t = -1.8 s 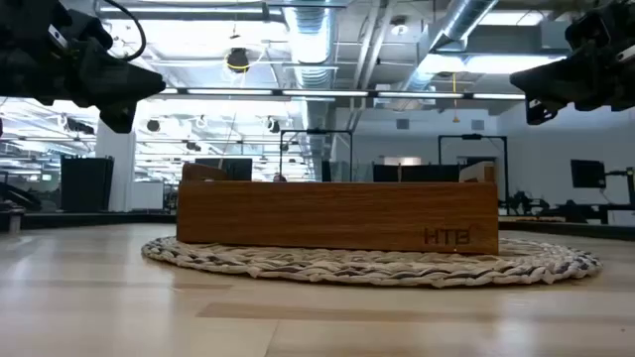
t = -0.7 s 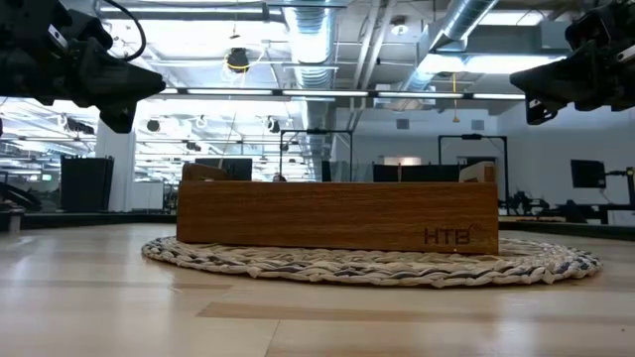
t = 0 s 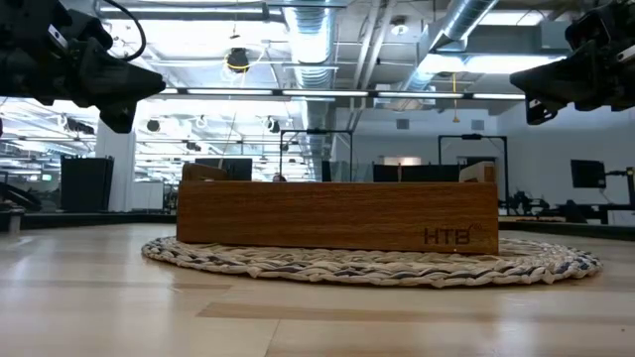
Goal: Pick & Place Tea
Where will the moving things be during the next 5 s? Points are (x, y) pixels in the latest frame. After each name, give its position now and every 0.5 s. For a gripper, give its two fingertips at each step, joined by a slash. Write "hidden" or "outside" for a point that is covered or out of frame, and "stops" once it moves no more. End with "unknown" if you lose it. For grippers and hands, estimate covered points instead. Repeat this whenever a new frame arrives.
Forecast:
robot's left gripper: (165, 91)/(163, 86) (170, 85)/(168, 78) (170, 103)/(168, 99) (178, 89)/(177, 83) (171, 25)/(168, 18) (173, 15)/(171, 6) (186, 21)/outside (200, 12)/outside (194, 38)/(197, 14) (201, 53)/(206, 32) (205, 60)/(209, 39)
robot's right gripper: (510, 83)/(510, 83) (510, 83)/(510, 83) (510, 83)/(510, 83) (511, 48)/(511, 48) (511, 14)/(511, 14) outside outside/(423, 20) outside/(375, 22) (373, 87)/(379, 101) (400, 177)/(397, 178) (395, 207)/(394, 206)

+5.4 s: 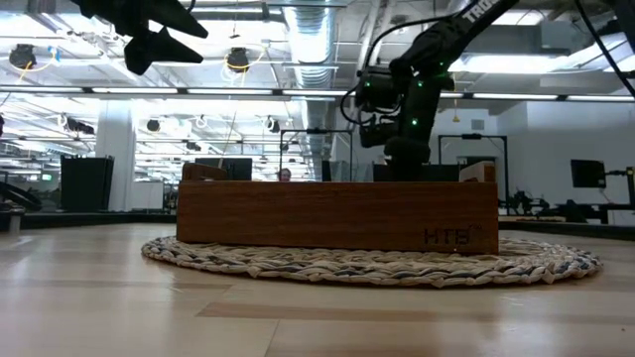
orange peach tea packet: hidden hidden hidden hidden hidden (288, 35) (280, 24) (271, 9) (267, 4) (266, 2) hidden
robot's left gripper: (205, 59)/(209, 37) (205, 60)/(209, 38) (205, 60)/(209, 37) (206, 60)/(209, 37) (218, 41)/(219, 22) (245, 33)/(246, 14) (257, 6)/outside (259, 9)/outside (261, 9)/(260, 3) (261, 6)/(260, 4) (248, 8)/(247, 3)
robot's right gripper: (392, 207)/(394, 205) (395, 232)/(398, 228) (397, 236)/(399, 233) (401, 217)/(401, 217) (361, 156)/(361, 156) (299, 54)/(299, 55) (281, 27)/(281, 27) (273, 11)/(273, 11) (268, 7)/(268, 7) outside/(273, 11) outside

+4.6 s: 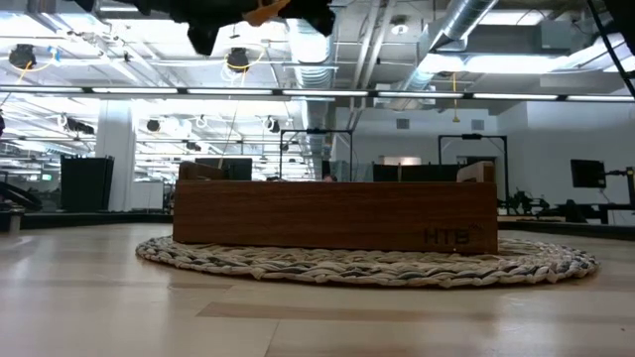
robot's left gripper: (258, 13)/(257, 9) outside outside outside outside outside outside outside outside outside outside
robot's right gripper: outside/(282, 11) outside outside outside outside outside outside outside outside outside outside

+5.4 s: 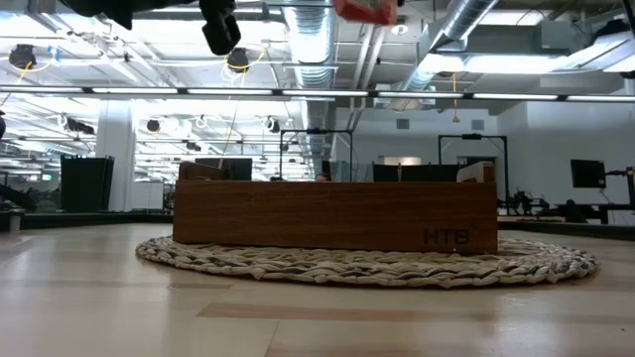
orange peach tea packet: (365, 2) (379, 48) (393, 95) (404, 135) (406, 152) (411, 163) (414, 172) (414, 188) (415, 197) stops
robot's left gripper: outside outside outside outside outside outside outside outside outside (218, 53)/(221, 37) (211, 135)/(228, 125)
robot's right gripper: outside (417, 70)/(417, 70) (413, 107)/(413, 107) (425, 118)/(425, 118) (441, 137)/(441, 137) (434, 143)/(434, 143) (443, 155)/(443, 155) (433, 160)/(433, 161) (436, 143)/(434, 159) (386, 86)/(387, 110) (355, 35)/(355, 63)

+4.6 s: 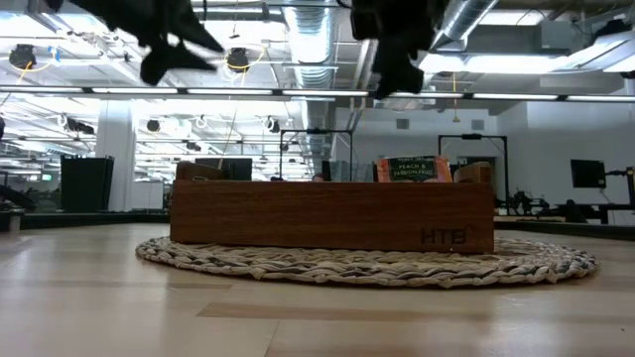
red tea packet: hidden hidden hidden hidden hidden hidden hidden (238, 92) (262, 39) (269, 35) (276, 32)
robot's left gripper: (220, 74)/(226, 58) (213, 147)/(231, 139) (202, 199)/(221, 197) (202, 222)/(221, 222) (208, 226)/(222, 226) (213, 226)/(213, 226) (216, 188)/(216, 188) (239, 93)/(239, 93) (264, 45)/(264, 45) (273, 47)/(273, 47) (281, 35)/(281, 35)
robot's right gripper: (374, 71)/(376, 96) (353, 31)/(353, 60) (353, 17)/(348, 47) (348, 14)/(343, 44) (344, 17)/(340, 46) (341, 18)/(338, 42) (342, 20)/(339, 40) (319, 29)/(324, 47) (306, 4)/(312, 29) (295, 19)/(302, 39) (293, 13)/(300, 35)

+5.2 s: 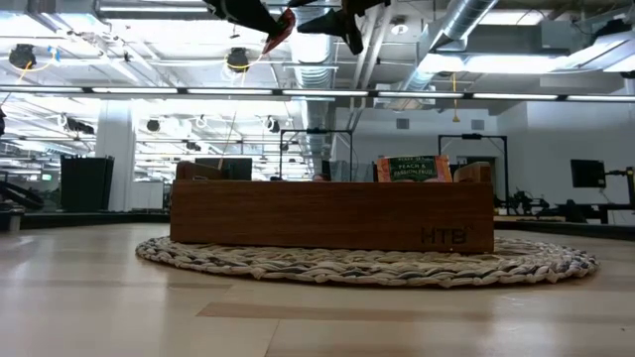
red tea packet: (279, 31) (282, 29) (286, 28) (285, 24) (283, 18) (281, 13) (280, 14) (279, 17) (282, 24) (294, 35) (296, 37)
robot's left gripper: (282, 33)/(282, 33) (287, 23)/(287, 23) (289, 21)/(289, 21) (273, 3)/(278, 0) (261, 10)/outside (266, 17)/(273, 0) (271, 9)/outside (272, 3)/(272, 3) (273, 15)/(273, 15) (288, 25)/(288, 25) (287, 25)/(287, 25)
robot's right gripper: (290, 6)/(297, 28) (290, 6)/(295, 25) (291, 10)/(291, 10) (294, 15)/(294, 15) (293, 12)/(293, 12) outside outside outside outside outside/(315, 4) (301, 7)/(301, 27)

